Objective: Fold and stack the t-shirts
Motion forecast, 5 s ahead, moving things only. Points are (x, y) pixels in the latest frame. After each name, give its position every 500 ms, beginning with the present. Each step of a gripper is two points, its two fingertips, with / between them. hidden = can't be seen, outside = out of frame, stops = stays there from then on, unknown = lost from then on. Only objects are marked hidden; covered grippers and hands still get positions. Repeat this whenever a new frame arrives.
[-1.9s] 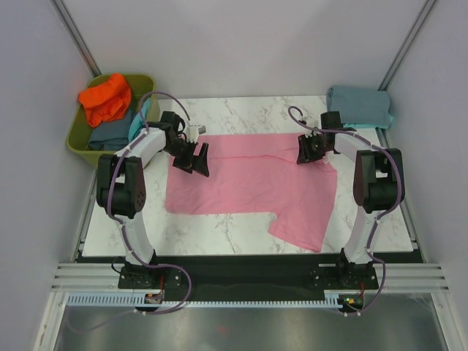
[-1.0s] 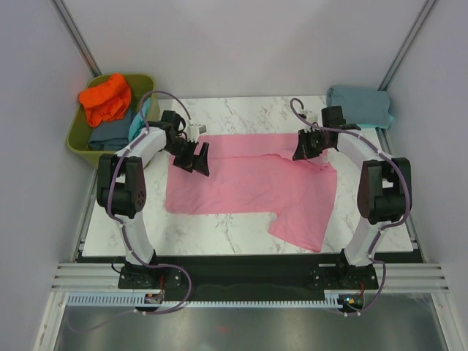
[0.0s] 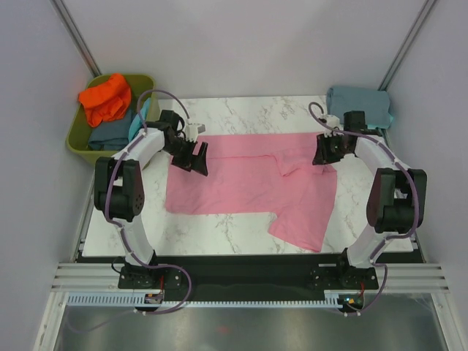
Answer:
robot's left gripper: (191, 170)/(207, 174) (192, 186)/(208, 189) (196, 186)/(211, 189) (196, 185)/(211, 188) (198, 185)/(212, 188) (199, 185)/(213, 188) (197, 185)/(211, 189) (194, 192)/(208, 196) (187, 198)/(202, 202) stops
robot's right gripper: (312, 163)/(316, 162) (316, 170)/(319, 170) (319, 170)/(322, 170) (320, 174)/(320, 174) (322, 169)/(322, 169) (321, 177)/(322, 177) (305, 170)/(309, 168) (286, 170)/(288, 169) (276, 172)/(278, 170) (279, 174)/(281, 173) (279, 174)/(279, 174)

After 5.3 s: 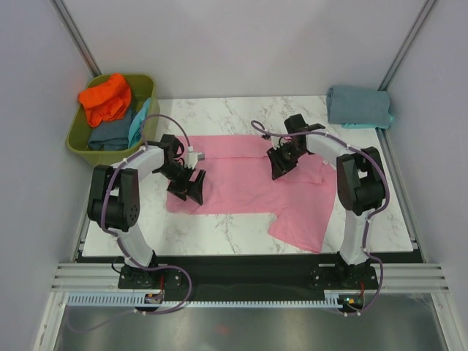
pink t-shirt: (257, 181) (257, 181) (257, 181) (261, 175) (261, 174) (261, 174) (260, 172) (256, 165) stops
robot's left gripper: (186, 199)/(202, 203) (185, 183)/(201, 189) (183, 200)/(199, 204) (183, 199)/(198, 202) (185, 148)/(201, 154) (183, 145)/(200, 149) (182, 141)/(199, 146) (175, 132)/(193, 137) (173, 125)/(192, 129) (175, 111)/(196, 117) (183, 169)/(203, 179)
robot's right gripper: (273, 178)/(276, 176) (280, 159)/(285, 157) (299, 147)/(305, 146) (303, 135)/(309, 135) (303, 135)/(309, 134) (303, 137)/(310, 136) (303, 137)/(310, 136) (293, 129)/(302, 127) (293, 132)/(304, 129) (303, 127)/(323, 115) (304, 179)/(322, 161)

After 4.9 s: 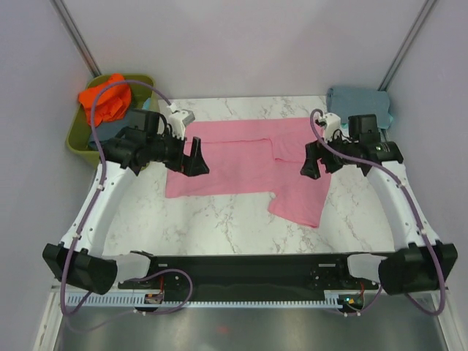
robot's left gripper: (188, 161)/(207, 169) (175, 188)/(195, 197) (172, 183)/(192, 192) (166, 177)/(186, 185) (160, 177)/(181, 184) (160, 183)/(181, 189) (162, 187)/(182, 193) (163, 189)/(182, 194) (161, 191)/(176, 192) (162, 191)/(175, 192) (166, 194)/(171, 194)
robot's right gripper: (300, 171)/(318, 161) (319, 216)/(331, 193) (324, 242)/(324, 216) (320, 243)/(319, 221) (317, 236)/(317, 217) (315, 230)/(316, 221) (314, 229)/(315, 216) (314, 222)/(314, 222) (314, 218)/(314, 218) (313, 214)/(313, 214) (312, 214)/(312, 214)

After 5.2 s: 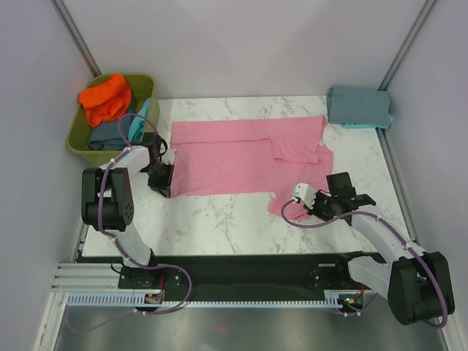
pink t-shirt: (253, 162) (253, 160) (252, 156) (250, 149) (249, 145) stops
robot's left gripper: (167, 196)/(170, 196) (168, 191)/(168, 191) (165, 170)/(165, 170) (166, 156)/(166, 156) (168, 133)/(168, 133) (168, 137)/(168, 137) (162, 138)/(175, 142) (189, 150)/(198, 153) (190, 158)/(198, 160) stops
robot's right gripper: (312, 212)/(312, 212) (314, 204)/(314, 204) (318, 177)/(318, 177) (323, 141)/(323, 141) (316, 116)/(316, 116) (309, 108)/(309, 108) (301, 109)/(315, 100) (290, 136)/(302, 133) (287, 145)/(298, 143) (288, 146)/(292, 145) (278, 125)/(283, 123)

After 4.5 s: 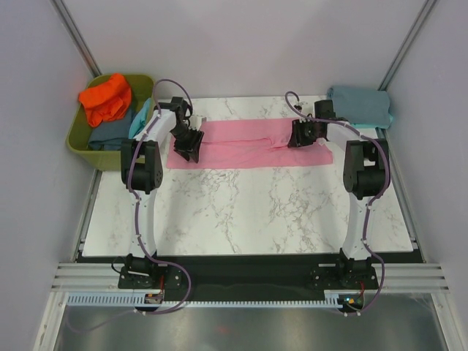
pink t-shirt: (249, 143) (249, 144) (249, 145) (249, 144) (247, 142) (240, 148) (232, 154) (230, 156) (229, 156) (230, 158) (235, 163)
robot's left gripper: (190, 160)/(198, 162) (190, 160)/(198, 162) (188, 162)/(198, 164) (188, 143)/(200, 146) (189, 157)/(200, 160) (196, 188)/(208, 193) (201, 189)/(213, 197) (182, 173)/(194, 178) (180, 179)/(191, 183) (183, 186)/(194, 191) (202, 200)/(211, 207)
robot's right gripper: (288, 146)/(292, 145) (278, 125)/(283, 123) (271, 124)/(281, 121) (290, 142)/(300, 143) (286, 141)/(295, 142) (277, 128)/(288, 129) (258, 126)/(270, 125) (281, 121)/(293, 125) (274, 138)/(283, 143) (270, 138)/(271, 138) (270, 133)/(271, 134)

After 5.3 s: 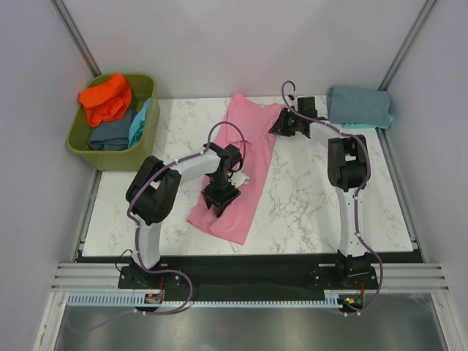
pink t-shirt: (240, 167) (245, 170) (246, 171) (245, 171) (245, 171) (245, 171) (245, 171) (248, 169) (252, 167) stops
robot's left gripper: (211, 208)/(219, 216) (230, 209)/(237, 218) (230, 214)/(237, 224) (228, 213)/(235, 224) (230, 198)/(237, 212) (251, 199)/(257, 212) (254, 215)/(260, 227) (264, 218)/(270, 228) (269, 213)/(275, 223) (234, 157)/(247, 170) (209, 215)/(221, 210)
robot's right gripper: (270, 132)/(272, 133) (270, 128)/(273, 128) (269, 124)/(272, 124) (269, 117)/(271, 117) (268, 117)/(279, 118) (264, 120)/(274, 125) (259, 131)/(269, 136) (260, 127)/(270, 131) (261, 125)/(272, 128) (281, 122)/(293, 125) (284, 210)/(294, 222)

